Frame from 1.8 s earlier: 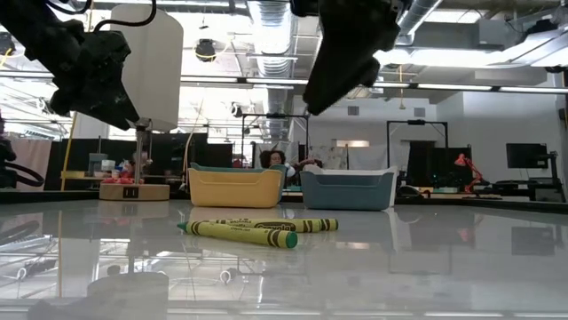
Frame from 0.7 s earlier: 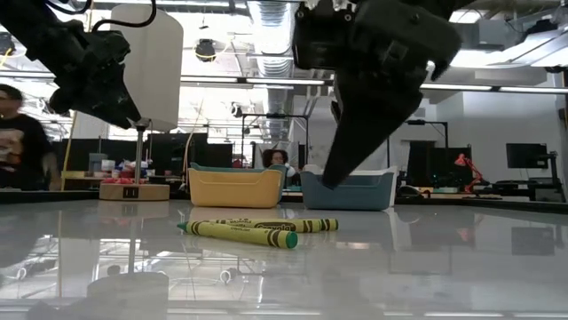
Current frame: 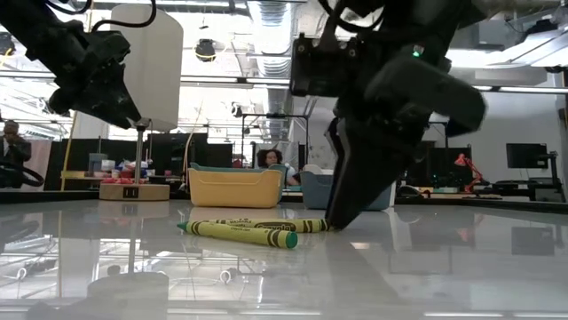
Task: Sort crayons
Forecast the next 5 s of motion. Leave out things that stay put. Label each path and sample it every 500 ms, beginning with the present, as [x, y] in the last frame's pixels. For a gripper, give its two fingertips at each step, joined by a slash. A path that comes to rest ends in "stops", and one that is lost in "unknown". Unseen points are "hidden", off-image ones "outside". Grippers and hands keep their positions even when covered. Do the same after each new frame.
green crayon: [288, 225] [288, 225] [283, 224] [278, 207] [273, 189] [290, 166] [323, 138] [337, 136] hidden hidden hidden
robot's right gripper: [333, 222]/[329, 219] [330, 230]/[326, 225] [326, 227]/[325, 226] [318, 224]/[318, 224] [314, 203]/[314, 203] [307, 139]/[307, 139] [336, 115]/[336, 115] [350, 155]/[350, 154] [353, 190]/[353, 190] [353, 190]/[356, 190] [316, 107]/[320, 109]

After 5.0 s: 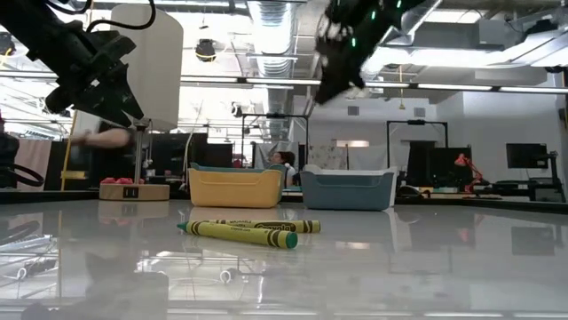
green crayon: [261, 227] [261, 227] [261, 227] [261, 227] [261, 227] [261, 227] [262, 228] [269, 212] [276, 196] [288, 143] [301, 80]
robot's right gripper: [316, 107]/[320, 109] [284, 48]/[286, 55] [259, 113]/[259, 119] [275, 168]/[273, 170] [305, 210]/[302, 207] [303, 220]/[299, 216] [305, 241]/[303, 234] [308, 240]/[308, 239] [313, 210]/[313, 210] [289, 121]/[289, 121] [316, 84]/[316, 84]

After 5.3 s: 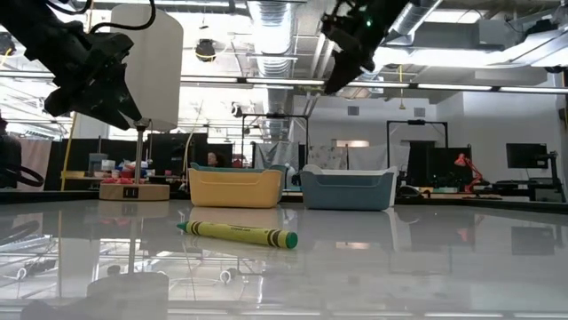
green crayon: [314, 88] [336, 138] [349, 162] hidden hidden hidden hidden hidden hidden hidden hidden
robot's right gripper: [329, 93]/[329, 93] [349, 138]/[349, 138] [359, 162]/[359, 162] [362, 182]/[364, 182] [338, 154]/[343, 154] [300, 74]/[305, 76] [277, 43]/[283, 50] [255, 78]/[267, 87] [257, 121]/[269, 126] [243, 149]/[258, 154] [243, 201]/[260, 203]

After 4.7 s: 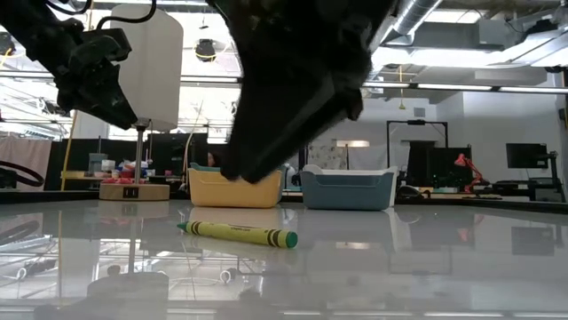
green crayon: [239, 234] [239, 234] [239, 234] [236, 233] [238, 232] [252, 182] [295, 100] [337, 98] [345, 131] [353, 163] hidden
robot's right gripper: [236, 165]/[252, 169] [249, 204]/[265, 205] [258, 208]/[273, 207] [254, 244]/[270, 239] [282, 254]/[285, 252] [301, 203]/[301, 203] [305, 89]/[305, 89] [359, 100]/[359, 100] [351, 124]/[351, 124] [363, 163]/[363, 163] [361, 169]/[362, 168]

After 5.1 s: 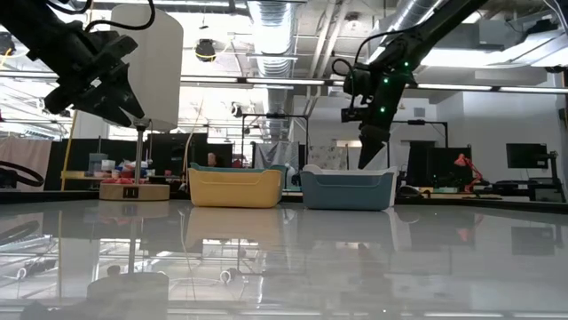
robot's left gripper: [132, 123]/[143, 116] [132, 124]/[142, 117] [127, 130]/[136, 121] [167, 29]/[168, 10] [134, 28]/[133, 10] [133, 26]/[130, 8] [130, 44]/[129, 29] [143, 89]/[142, 72] [148, 94]/[145, 76] stops
robot's right gripper: [360, 168]/[361, 167] [354, 167]/[355, 166] [339, 164]/[341, 164] [323, 72]/[324, 77] [376, 25]/[376, 31] [386, 46]/[387, 52] [390, 64]/[391, 70] [398, 79]/[398, 84] [414, 96]/[415, 101] [427, 64]/[426, 70] [430, 87]/[429, 92]

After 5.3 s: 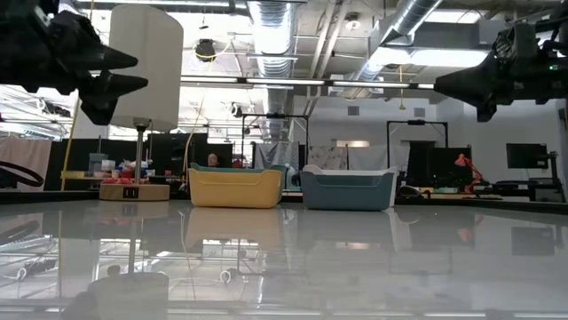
robot's left gripper: [145, 86]/[137, 68] [144, 91]/[136, 75] [137, 80]/[122, 63] [138, 70]/[123, 53] [138, 70]/[123, 53] [134, 88]/[120, 71] stops
robot's right gripper: [430, 89]/[429, 93] [430, 94]/[429, 99] [431, 100]/[430, 104] [438, 101]/[435, 107] [436, 105]/[434, 110] stops

